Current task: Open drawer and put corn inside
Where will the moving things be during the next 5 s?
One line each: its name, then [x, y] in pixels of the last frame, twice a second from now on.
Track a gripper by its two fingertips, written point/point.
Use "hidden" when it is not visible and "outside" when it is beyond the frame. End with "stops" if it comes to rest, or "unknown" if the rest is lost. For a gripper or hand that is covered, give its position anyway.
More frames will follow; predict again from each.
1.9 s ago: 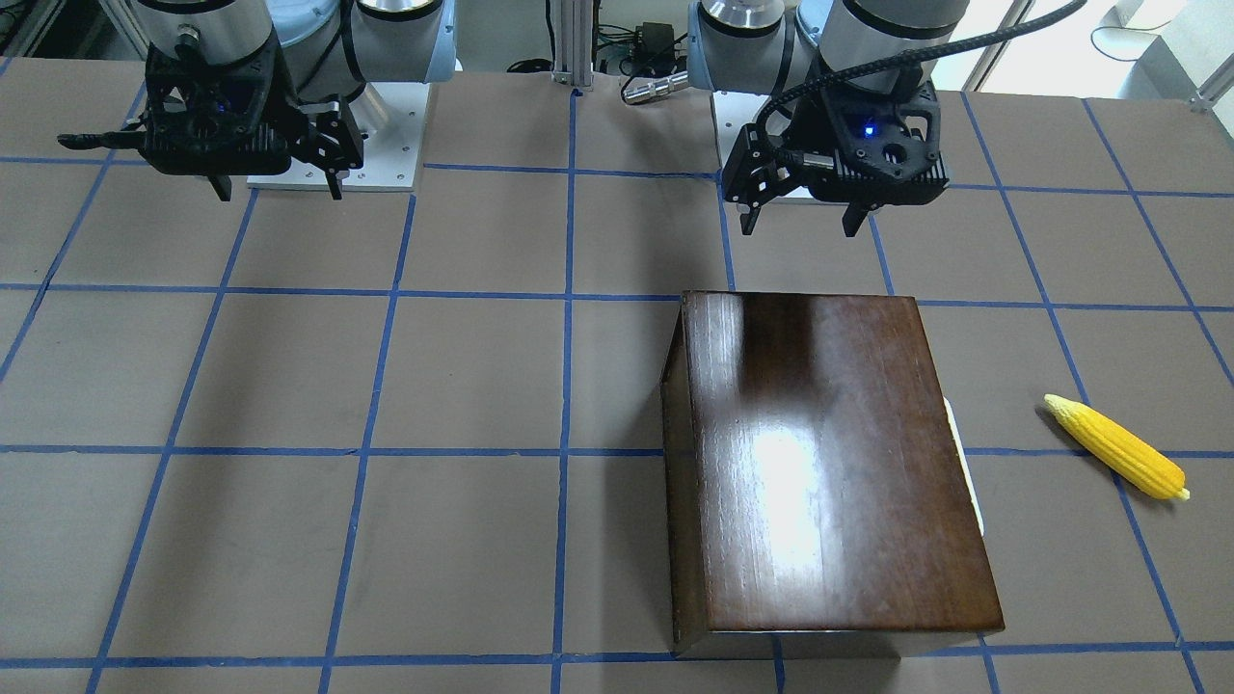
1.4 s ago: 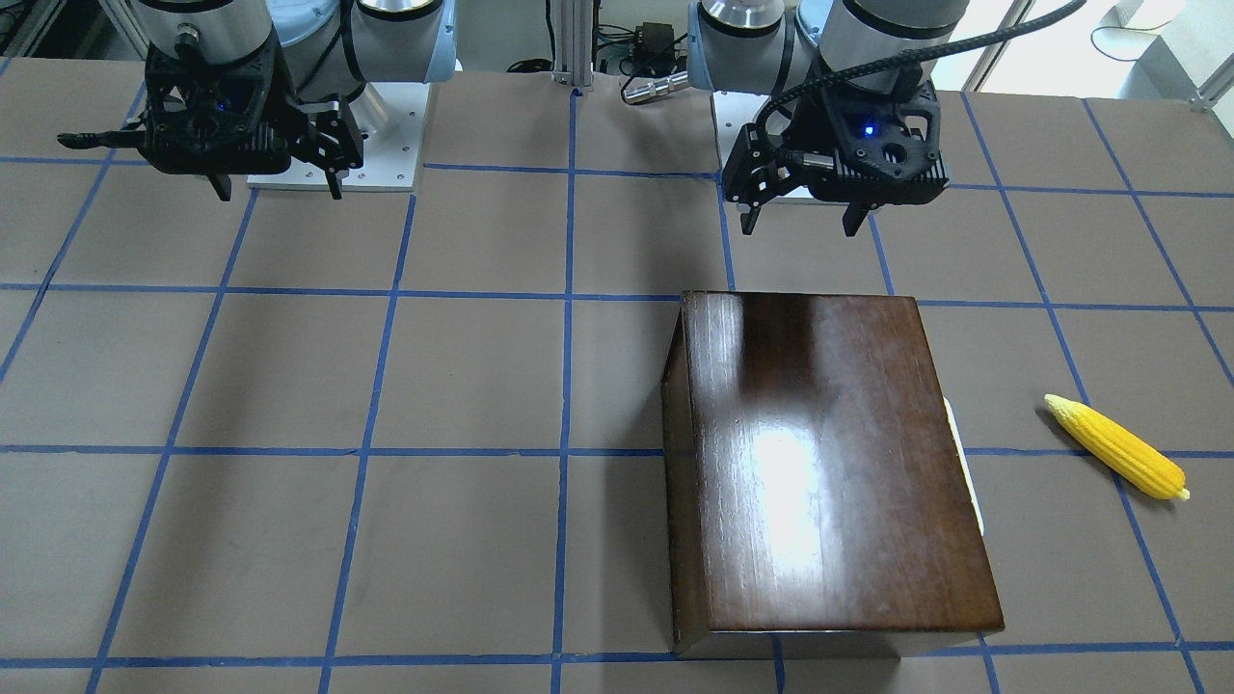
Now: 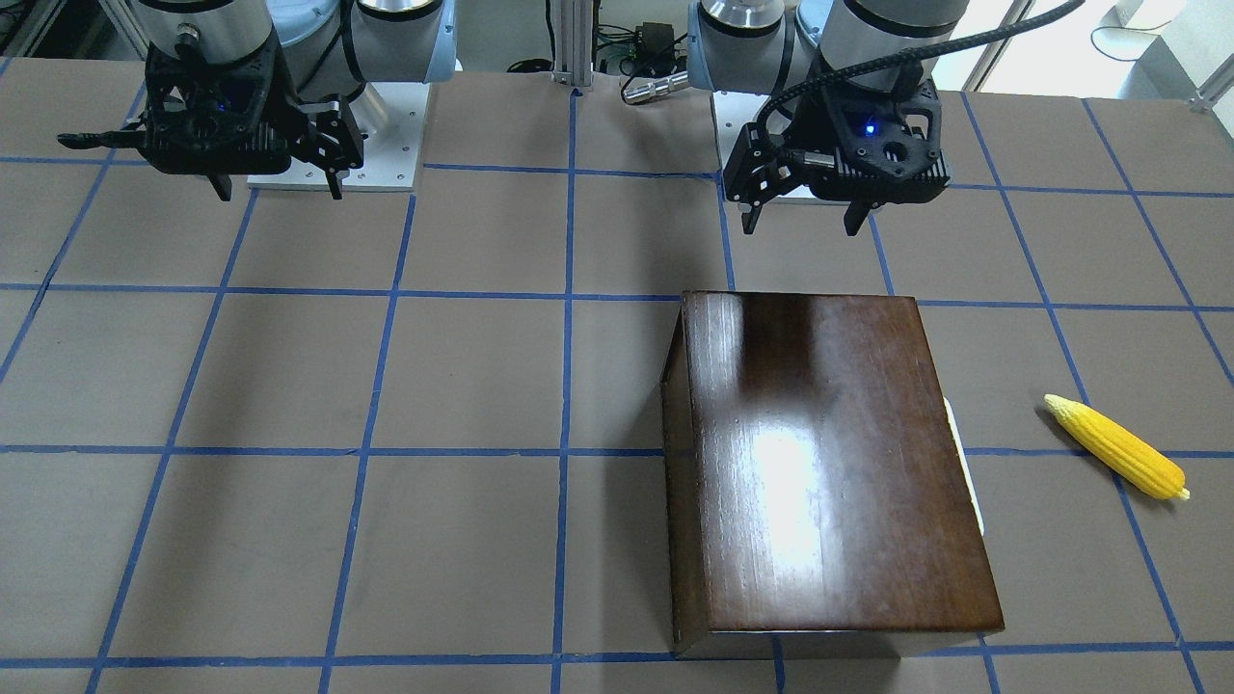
robot's left gripper: [842, 231]/[749, 229] [842, 231]/[749, 230] [864, 244]/[772, 246] [983, 278]/[896, 285] [1114, 300]/[1036, 305] [1119, 352]/[1046, 356] [1094, 413]/[1026, 415] [1058, 451]/[995, 440] [1023, 464]/[966, 453] [1007, 470]/[950, 457] [994, 478]/[939, 466]

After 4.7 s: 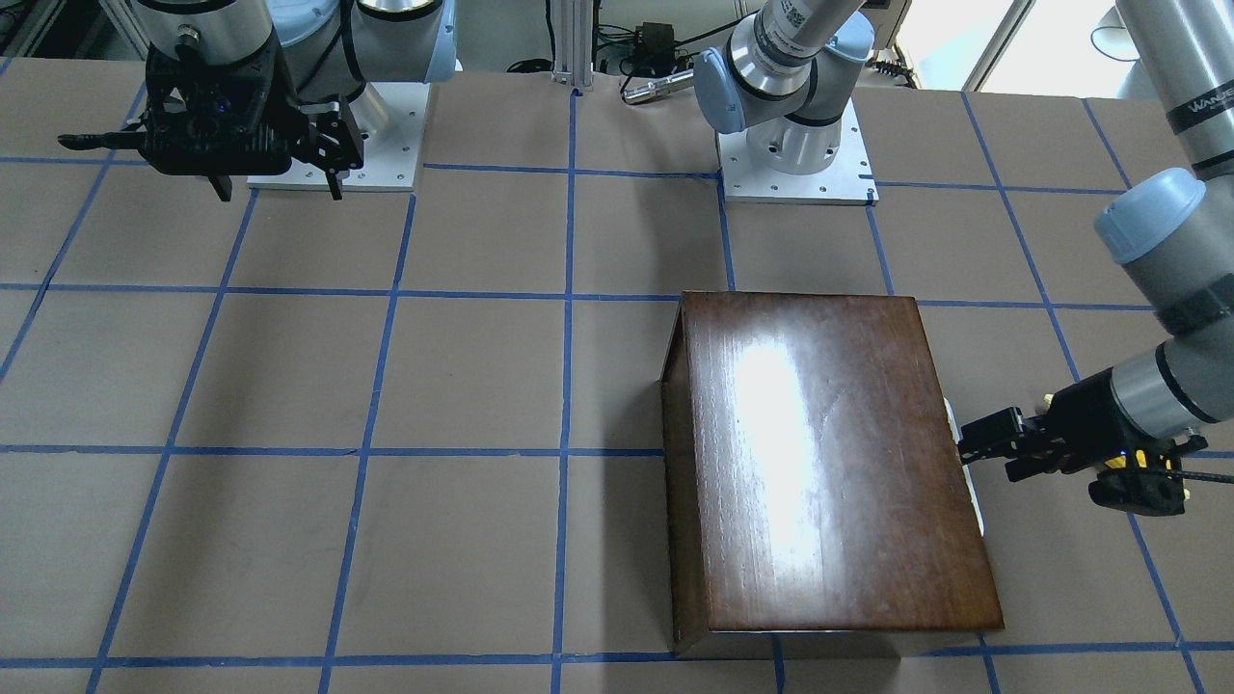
wooden drawer with white handle: [845, 468] [850, 468] [855, 468] [868, 468] [887, 468] [902, 468] [920, 468] [942, 468] [958, 468] [967, 468] [971, 468]
robot's left gripper: [1002, 473]/[946, 461] [994, 480]/[939, 468] [1004, 481]/[949, 469] [1018, 477]/[964, 468] [1035, 473]/[981, 464] [1046, 469]/[992, 462] [1067, 462]/[1015, 457] [1079, 458]/[1028, 454] [1102, 452]/[1051, 446] [1108, 450]/[1057, 444] [1128, 444]/[1076, 439]

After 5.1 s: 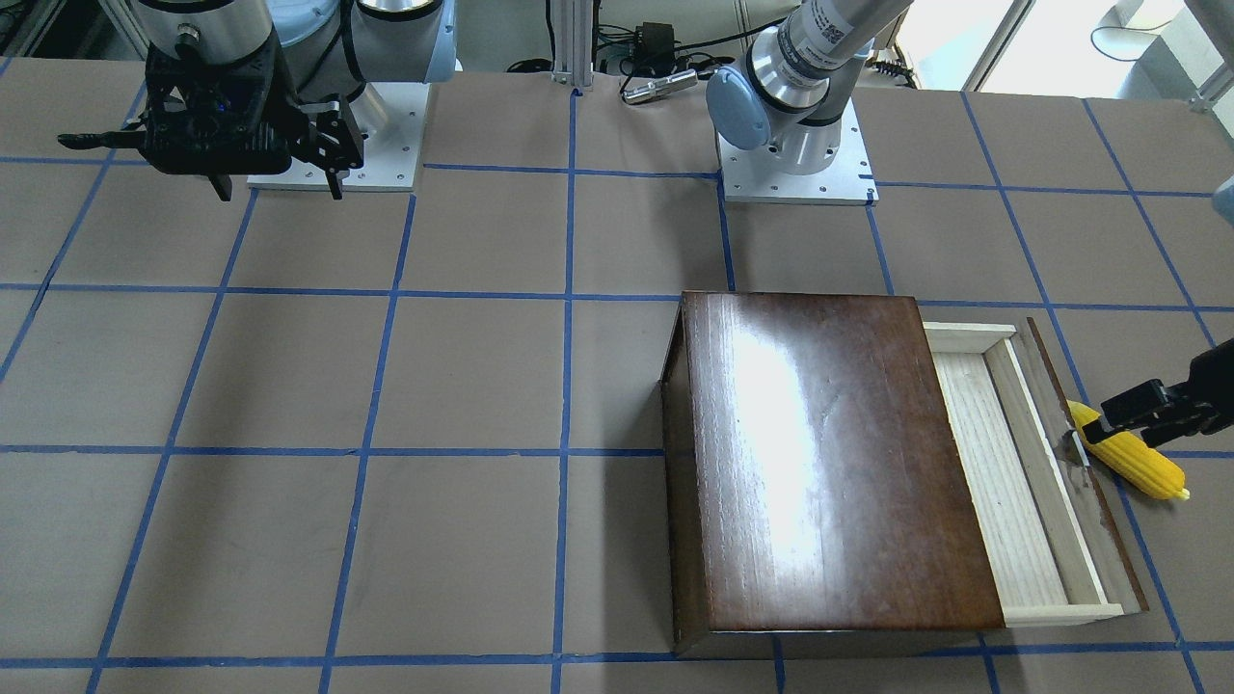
yellow corn cob: [1124, 449] [1124, 449] [1124, 449] [1124, 449] [1126, 449] [1126, 448] [1127, 448] [1130, 448] [1132, 449] [1152, 433] [1172, 417]
robot's left gripper: [1139, 441]/[1085, 437] [1195, 428]/[1134, 431] [1202, 435]/[1139, 440] [1173, 446]/[1114, 450] [1158, 449]/[1100, 453] [1149, 452]/[1092, 456] [1146, 454]/[1089, 458] [1145, 456]/[1090, 460] [1128, 460]/[1101, 463] [1130, 460]/[1103, 463] [1136, 458]/[1132, 459]

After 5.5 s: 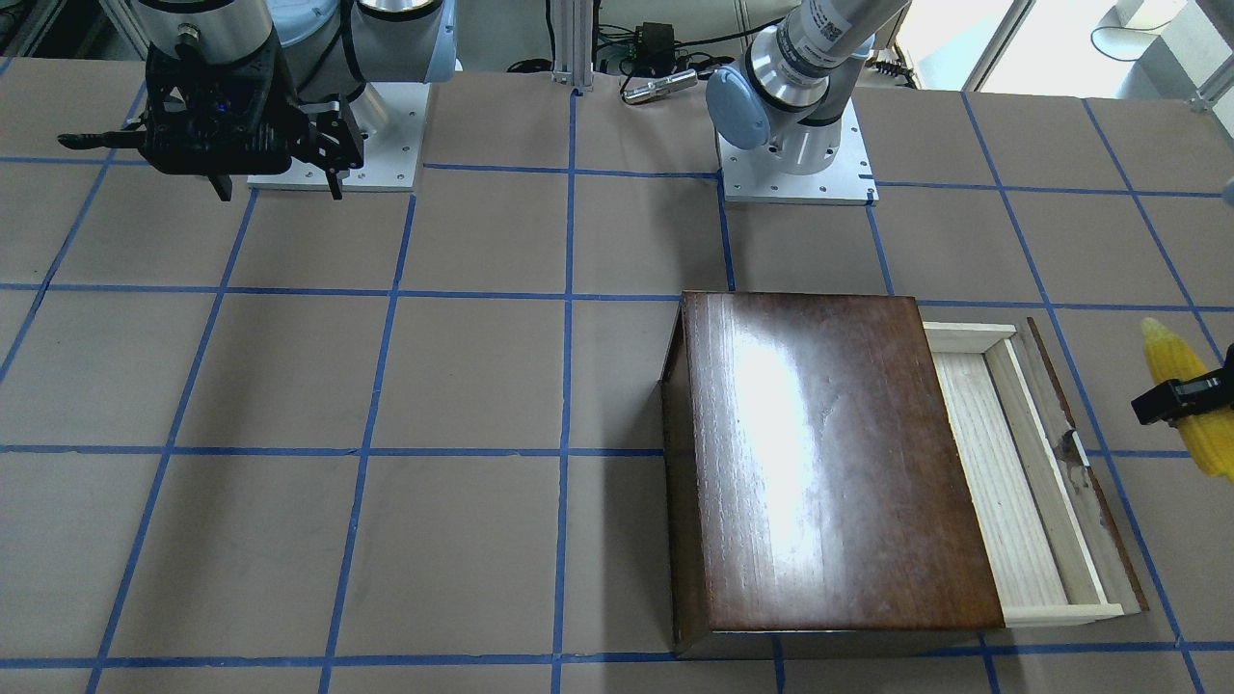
yellow corn cob: [1192, 401] [1132, 403] [1088, 406] [1073, 410] [1049, 419] [1015, 433] [989, 441] [1013, 443] stops
robot's left gripper: [1155, 427]/[1152, 427] [1108, 420]/[1105, 420] [1040, 433]/[1037, 433] [1028, 437]/[1023, 437] [1038, 437]/[1010, 436] [1072, 431]/[998, 430] [1079, 407]/[1000, 408] [997, 355]/[909, 362] [899, 313]/[807, 318] [882, 292]/[790, 295] [891, 276]/[799, 280]

